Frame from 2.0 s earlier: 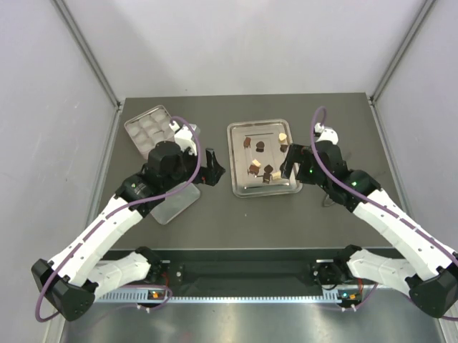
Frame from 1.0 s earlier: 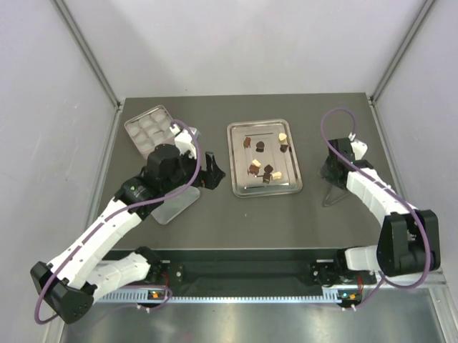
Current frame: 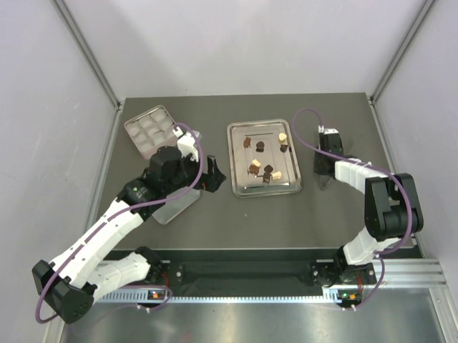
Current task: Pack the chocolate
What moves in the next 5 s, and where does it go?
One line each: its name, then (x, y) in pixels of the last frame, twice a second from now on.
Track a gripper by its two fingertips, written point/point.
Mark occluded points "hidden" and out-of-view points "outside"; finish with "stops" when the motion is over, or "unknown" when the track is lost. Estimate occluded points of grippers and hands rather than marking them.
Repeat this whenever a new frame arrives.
metal tongs: (332, 162) (327, 159) (327, 159) (326, 159) (326, 159) (326, 158) (258, 142) (210, 149) (205, 153) (207, 156) (207, 156)
robot's left gripper: (203, 170)/(225, 177) (202, 170)/(224, 176) (205, 172)/(226, 177) (214, 173)/(234, 176) (215, 168)/(237, 170) (202, 165)/(224, 164) (170, 161)/(194, 155) (139, 161)/(165, 152) (141, 164)/(167, 156) (148, 163)/(174, 156) (171, 157)/(196, 151)
robot's right gripper: (320, 169)/(321, 169) (317, 158)/(339, 164) (343, 166)/(356, 173) (337, 170)/(346, 175) (336, 160)/(347, 166) (337, 165)/(337, 165) (269, 141)/(269, 141) (219, 153)/(220, 153) (215, 153)/(217, 154) (213, 155)/(220, 156) (230, 125)/(252, 132)

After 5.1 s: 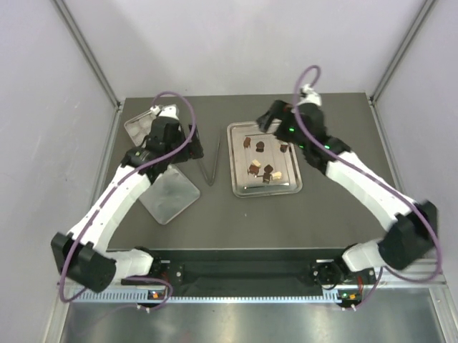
metal tongs: (207, 156) (207, 156) (207, 156) (206, 154) (206, 152) (207, 153) (204, 142) (204, 142) (231, 156) (241, 166) (251, 176)
robot's left gripper: (177, 154)/(202, 149) (193, 162)/(215, 158) (198, 162)/(219, 159) (195, 161)/(215, 158) (196, 159)/(215, 156) (200, 159)/(214, 157) (197, 155)/(211, 154) (198, 156)/(210, 156) (222, 158)/(234, 161) (250, 172)/(261, 177) (255, 180)/(264, 186)
robot's right gripper: (257, 121)/(279, 129) (280, 138)/(304, 139) (282, 144)/(306, 144) (283, 143)/(307, 144) (284, 143)/(308, 143) (284, 143)/(309, 143) (285, 144)/(310, 145) (282, 148)/(305, 149) (290, 152)/(315, 153) (320, 146)/(347, 151) (322, 147)/(350, 151)

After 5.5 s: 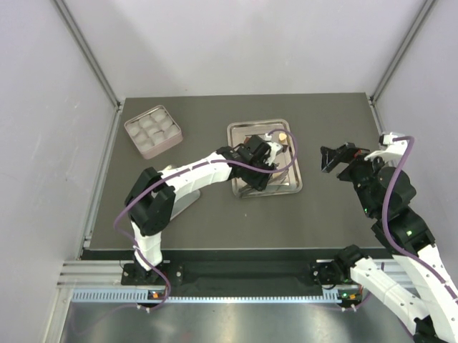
metal tongs: (260, 184) (260, 186) (259, 186) (260, 183) (261, 180) (263, 177) (196, 123) (162, 115) (158, 119) (160, 121) (189, 129)
robot's left gripper: (256, 182)/(265, 188) (255, 183)/(264, 189) (255, 184)/(264, 191) (258, 179)/(266, 185) (256, 181)/(264, 187) (261, 175)/(266, 179) (207, 113)/(213, 114) (154, 118)/(160, 117) (156, 123)/(161, 122) (155, 125)/(164, 123) (171, 114)/(181, 114)
robot's right gripper: (323, 146)/(351, 151) (323, 146)/(350, 151) (323, 146)/(351, 151) (324, 146)/(352, 151) (326, 146)/(354, 151) (328, 147)/(356, 152) (323, 151)/(349, 155) (312, 152)/(338, 154) stops

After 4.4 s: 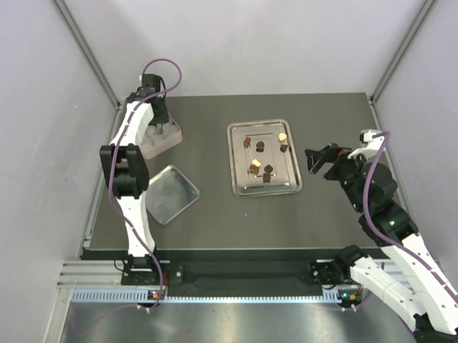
metal tongs: (160, 121) (184, 128) (226, 140) (236, 147) (238, 152) (238, 155) (237, 152) (219, 139) (163, 127) (150, 129) (149, 130)
robot's left gripper: (155, 125)/(163, 123) (163, 117)/(173, 116) (231, 135)/(240, 138) (234, 147)/(243, 150) (234, 156)/(242, 158) (233, 154)/(242, 157) (234, 155)/(241, 157) (215, 133)/(222, 134) (147, 123)/(154, 121) (148, 131)/(154, 130) (144, 136)/(151, 135)
robot's right gripper: (307, 149)/(333, 152) (309, 149)/(335, 152) (316, 152)/(342, 156) (318, 153)/(345, 157) (318, 154)/(345, 157) (318, 154)/(346, 157) (319, 153)/(346, 157) (320, 154)/(347, 157) (318, 152)/(345, 155) stops

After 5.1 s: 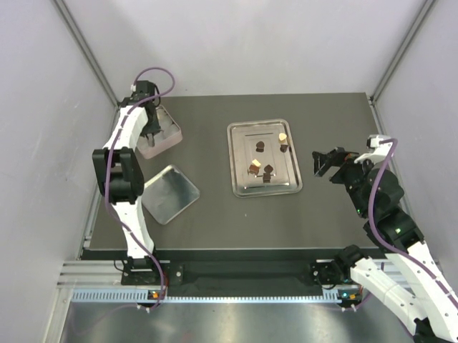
metal tongs: (149, 130) (149, 129) (183, 137) (239, 153) (247, 158) (248, 161) (243, 153) (186, 137) (139, 127) (139, 130) (148, 131)
robot's left gripper: (144, 136)/(152, 135) (144, 135)/(153, 134) (174, 123)/(184, 123) (236, 151)/(246, 155) (240, 161)/(250, 165) (243, 161)/(252, 164) (238, 153)/(246, 156) (174, 121)/(182, 120) (133, 129)/(140, 127) (132, 134)/(140, 132) (132, 137)/(142, 134)

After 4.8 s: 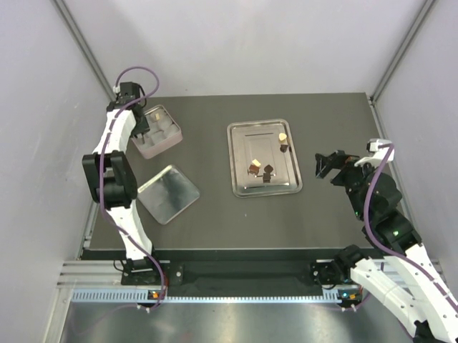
metal tongs: (140, 131) (167, 131) (194, 131) (219, 142) (244, 153) (269, 165) (264, 161) (259, 157) (242, 148) (173, 125) (160, 131)
robot's left gripper: (133, 136)/(142, 134) (133, 136)/(143, 133) (192, 127)/(203, 128) (247, 154)/(257, 158) (259, 167)/(269, 172) (262, 165)/(272, 170) (264, 164)/(273, 168) (262, 163)/(269, 167) (245, 137)/(252, 140) (159, 119)/(167, 117) (158, 133)/(166, 131)
robot's right gripper: (318, 153)/(346, 157) (321, 155)/(349, 158) (322, 158)/(349, 162) (324, 159)/(351, 163) (324, 159)/(352, 164) (325, 160)/(353, 163) (327, 159)/(355, 163) (327, 159)/(355, 163) (325, 159)/(353, 163) (321, 159)/(348, 163) (316, 158)/(342, 161)

